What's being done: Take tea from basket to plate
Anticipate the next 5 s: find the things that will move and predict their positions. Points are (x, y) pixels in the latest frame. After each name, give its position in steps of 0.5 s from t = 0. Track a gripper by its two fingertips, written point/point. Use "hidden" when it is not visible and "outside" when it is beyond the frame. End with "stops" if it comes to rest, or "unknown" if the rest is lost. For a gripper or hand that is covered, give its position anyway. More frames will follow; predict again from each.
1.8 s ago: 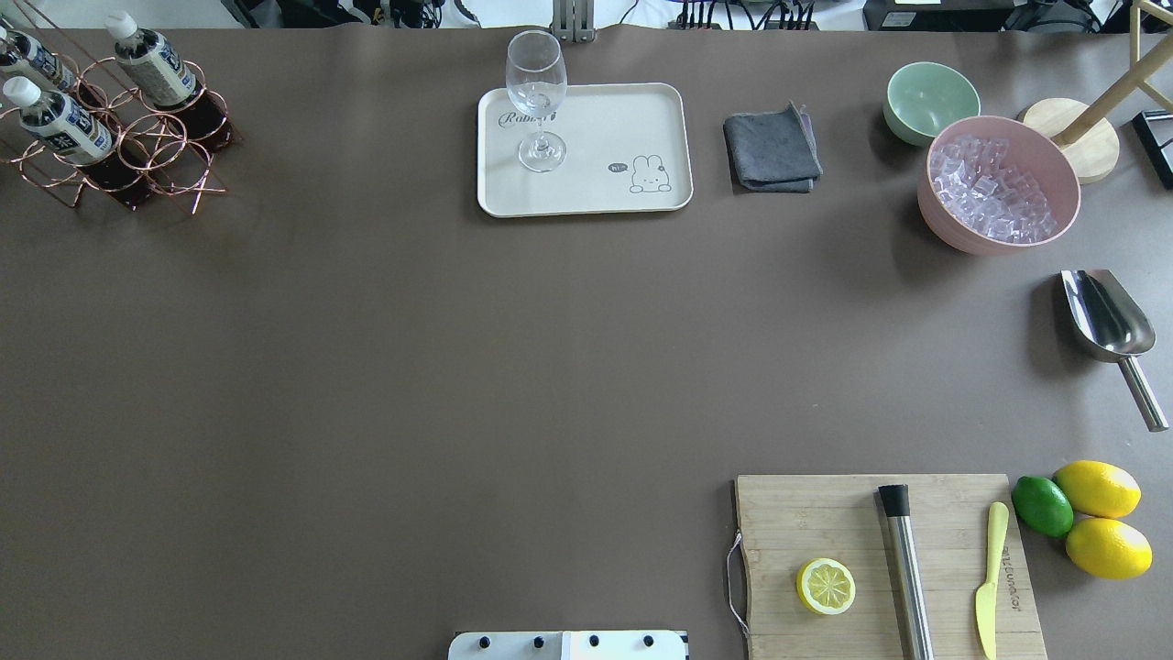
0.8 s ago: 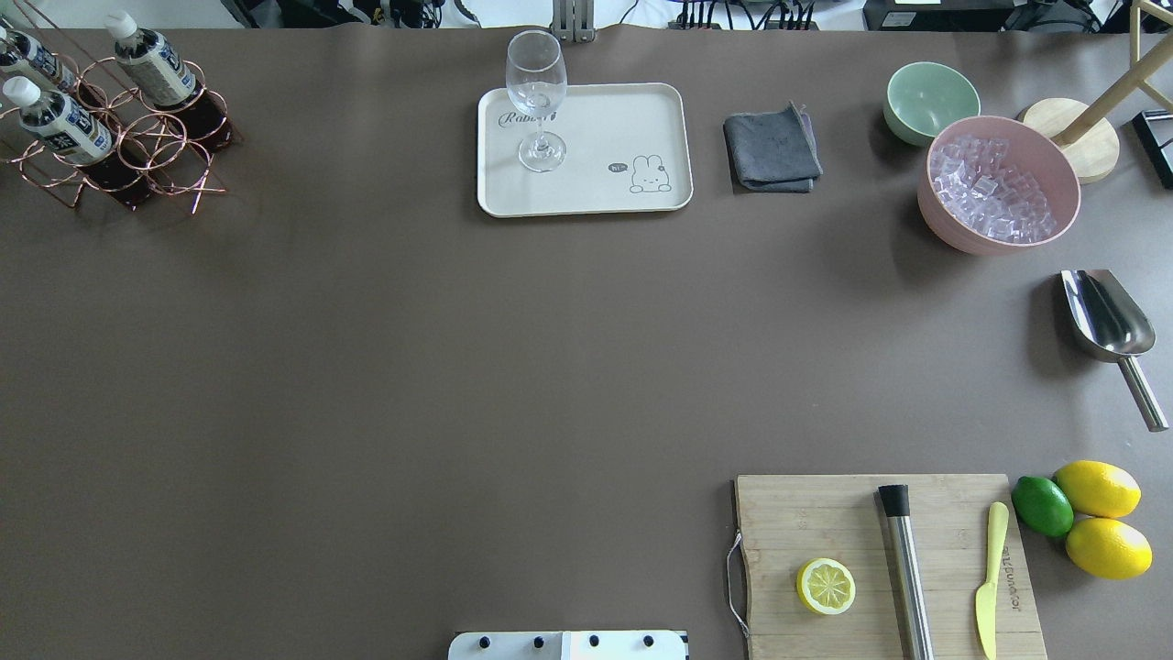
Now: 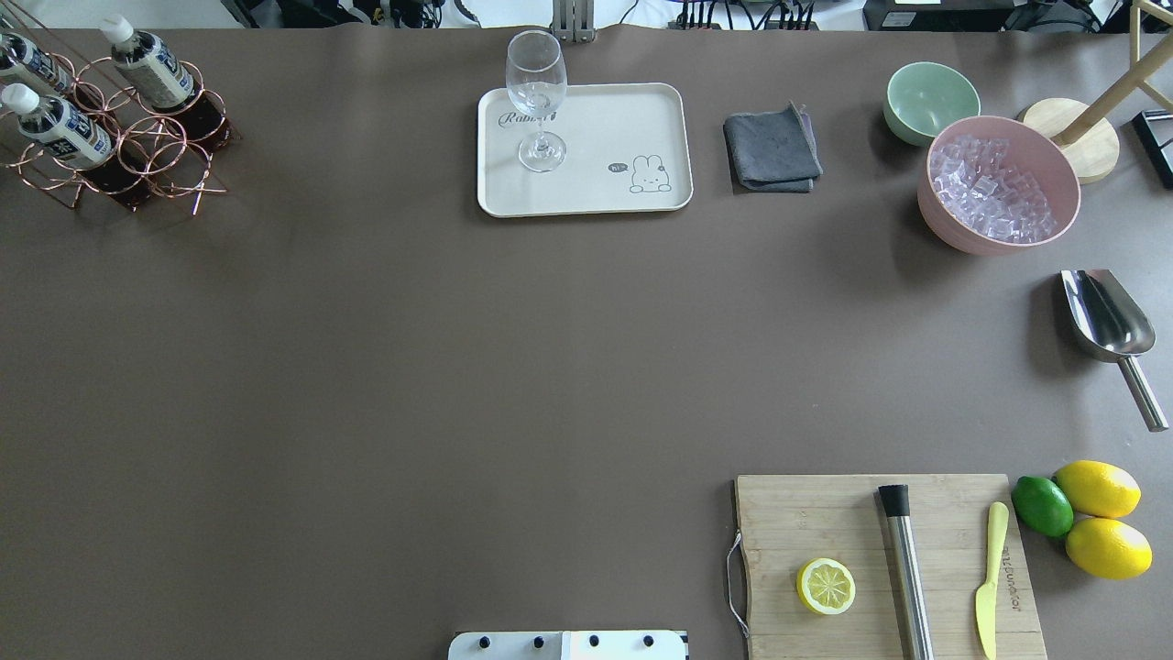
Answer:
copper wire basket: (108, 134) (96, 134) (77, 126) (112, 185) (209, 263) (302, 385) (405, 387) (450, 387) (481, 386) (508, 365) (519, 358)
tea bottle with white cap: (169, 86) (155, 86) (129, 77) (189, 133) (309, 214) (405, 337) (491, 330) (531, 329) (559, 328) (580, 312) (587, 306)
tea bottle with white cap: (82, 147) (64, 155) (33, 154) (72, 205) (190, 287) (285, 411) (396, 416) (444, 415) (477, 413) (505, 391) (516, 388)
tea bottle with white cap: (46, 81) (22, 91) (6, 87) (39, 118) (146, 183) (235, 315) (328, 330) (377, 335) (408, 337) (427, 322) (436, 318)
robot's left gripper: outside outside outside outside (72, 128)/(62, 155) (238, 265)/(232, 293) (361, 322)/(358, 350) (425, 318)/(424, 344) (455, 293)/(455, 317) (468, 279)/(469, 302) (498, 284)/(499, 307)
robot's right gripper: outside outside outside outside outside outside (1099, 174)/(1148, 145) (985, 191)/(1025, 156) (886, 212)/(925, 163) (796, 231)/(838, 176) (718, 241)/(763, 181)

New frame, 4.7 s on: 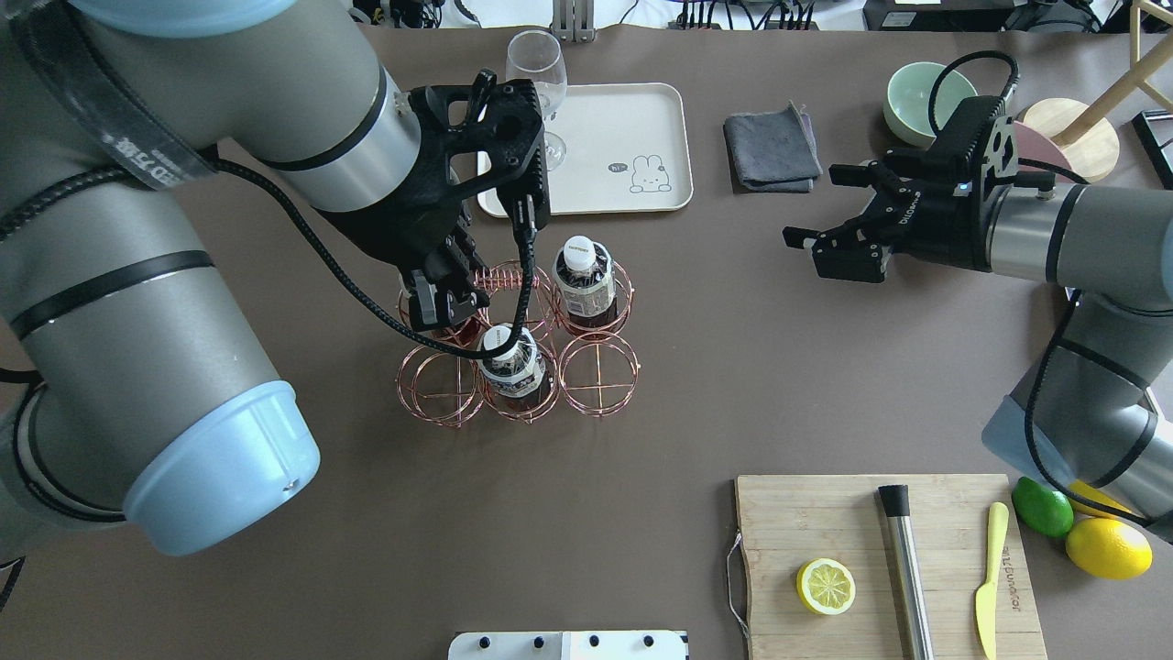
copper wire basket: (519, 343) (519, 373) (521, 377) (524, 380) stops
tea bottle with white cap: (586, 284) (588, 326) (591, 330) (596, 328) (601, 328) (601, 329) (601, 329) (601, 330) (601, 330) (599, 326) (598, 311)
tea bottle with white cap: (515, 368) (517, 407) (519, 403) (522, 400) (523, 409) stops
tea bottle with white cap: (436, 302) (436, 333) (438, 332) (443, 332) stops
robot's right gripper: (758, 236)/(801, 177) (702, 241)/(747, 181) (668, 239)/(718, 179) (629, 251)/(684, 194) (611, 259)/(670, 202) (591, 295)/(650, 240) (579, 322)/(639, 267) (569, 327)/(629, 272) (563, 309)/(609, 268) (568, 287)/(590, 268) (562, 254)/(587, 233)

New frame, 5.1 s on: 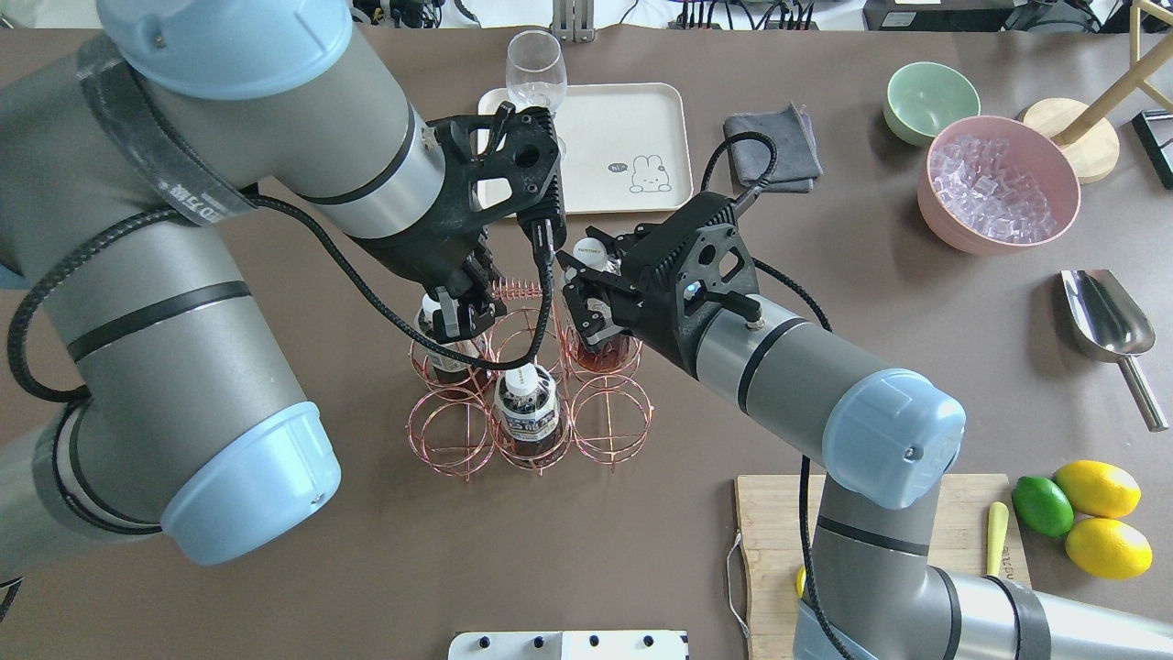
copper wire basket: (530, 383) (530, 383) (530, 383) (531, 375) (512, 338) (493, 301) (436, 258) (294, 202) (151, 147) (113, 148) (105, 140)
tea bottle with white cap: (598, 304) (606, 248) (632, 183) (716, 113) (699, 97) (681, 81) (666, 74) (654, 89) (643, 104) stops
tea bottle with white cap: (528, 409) (528, 409) (528, 408) (531, 397) (510, 363) (489, 328) (427, 284) (271, 220) (116, 155) (76, 155) (66, 147)
tea bottle with white cap: (449, 337) (449, 337) (449, 337) (449, 337) (428, 302) (407, 266) (349, 222) (208, 156) (66, 89) (31, 88) (26, 84)
robot's left gripper: (491, 290)/(492, 312) (491, 290)/(492, 312) (492, 288)/(493, 310) (477, 258)/(479, 281) (443, 206)/(446, 229) (342, 125)/(343, 148) (179, 31)/(178, 55) outside outside outside outside
robot's right gripper: (564, 242)/(589, 221) (574, 160)/(602, 141) (647, 42)/(676, 25) outside outside outside (645, 15)/(668, 9) (643, 30)/(666, 24) (633, 34)/(670, 24) (618, 39)/(683, 21) (596, 17)/outside

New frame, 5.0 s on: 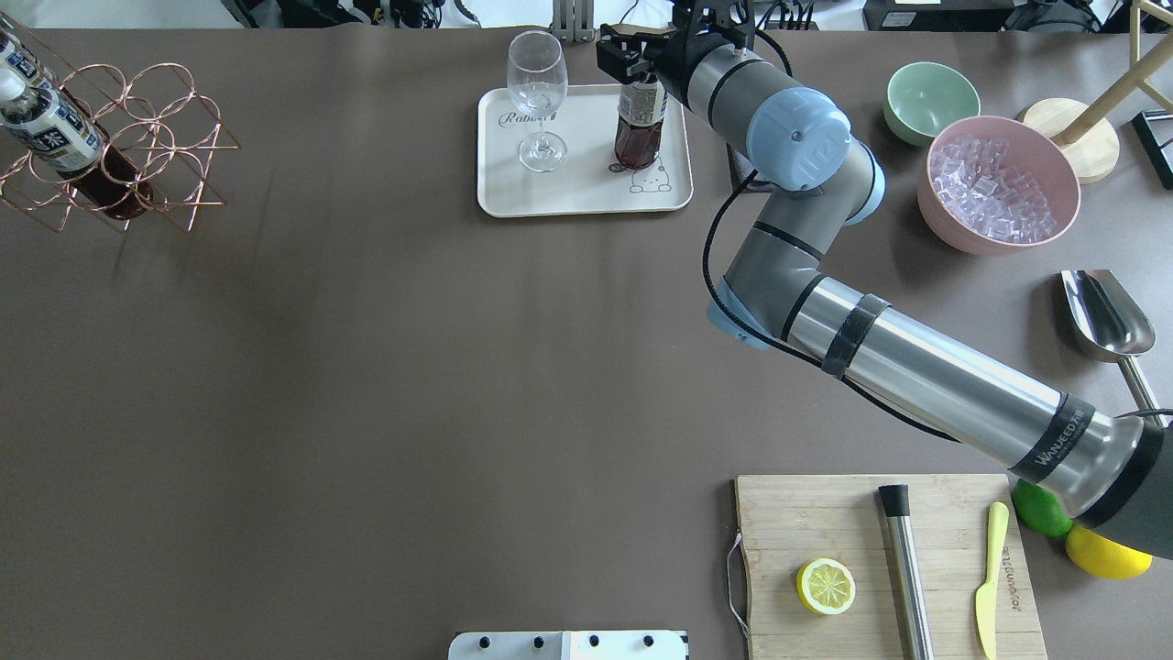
robot's right gripper: (596, 16)/outside outside outside (939, 67)/(1010, 78) (1127, 170)/outside outside outside outside outside outside outside

